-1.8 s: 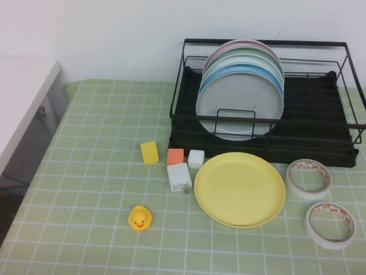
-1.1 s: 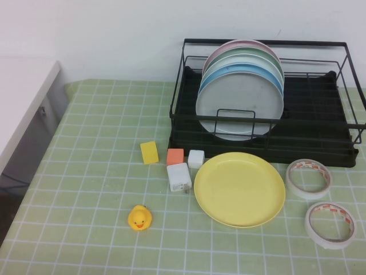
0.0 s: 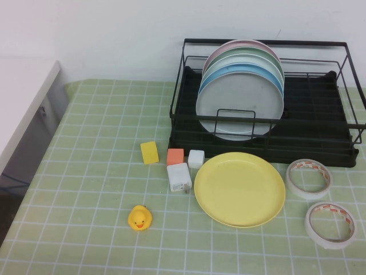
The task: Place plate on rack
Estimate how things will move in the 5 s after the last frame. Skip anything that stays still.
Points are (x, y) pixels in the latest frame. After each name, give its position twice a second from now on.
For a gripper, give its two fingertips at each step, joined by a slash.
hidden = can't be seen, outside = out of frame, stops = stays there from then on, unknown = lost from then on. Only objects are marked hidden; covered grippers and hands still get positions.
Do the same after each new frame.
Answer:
yellow plate: (240, 190) (240, 190) (240, 190) (240, 190) (240, 190) (240, 190) (245, 202) (260, 194) (274, 180) (274, 172) (274, 162)
robot's left gripper: outside outside (1, 233)/(1, 233) (61, 189)/(61, 189) (169, 171)/(180, 174) (194, 197)/(213, 197) (204, 200)/(206, 200) (221, 195)/(222, 195) (222, 176)/(222, 176) (218, 169)/(218, 169) (216, 170)/(226, 169)
robot's right gripper: outside outside outside outside outside outside outside outside (361, 208)/outside (299, 176)/(313, 178) (299, 167)/(302, 166)

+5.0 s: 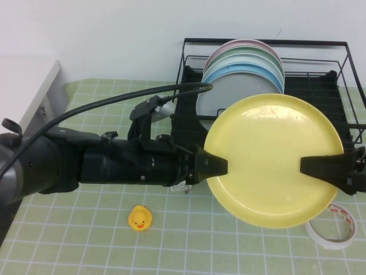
yellow plate: (274, 161) (265, 85) (255, 43) (244, 62) (240, 82) (244, 98) (241, 104) (238, 110) (236, 115) stops
robot's left gripper: (214, 170)/(226, 168) (98, 120)/(105, 115) (62, 148)/(62, 148) (73, 184)/(73, 184) (74, 187)/(74, 187) (74, 190)/(74, 190) (75, 196)/(75, 196) (67, 229)/(67, 229) outside outside (0, 255)/(0, 255)
robot's right gripper: (299, 165)/(302, 164) (295, 98)/(298, 94) (280, 33)/(281, 29) (260, 58)/(262, 53) (255, 68)/(257, 63) (260, 86)/(261, 81) (256, 93)/(262, 78) (302, 15)/(305, 12) outside (359, 77)/(359, 76) outside

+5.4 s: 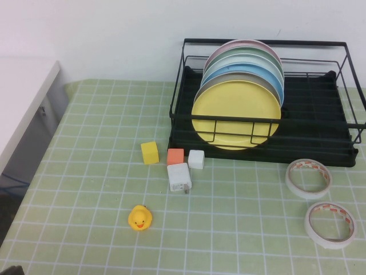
robot's left gripper: (14, 274)/(14, 274) outside outside outside outside outside outside outside outside outside outside

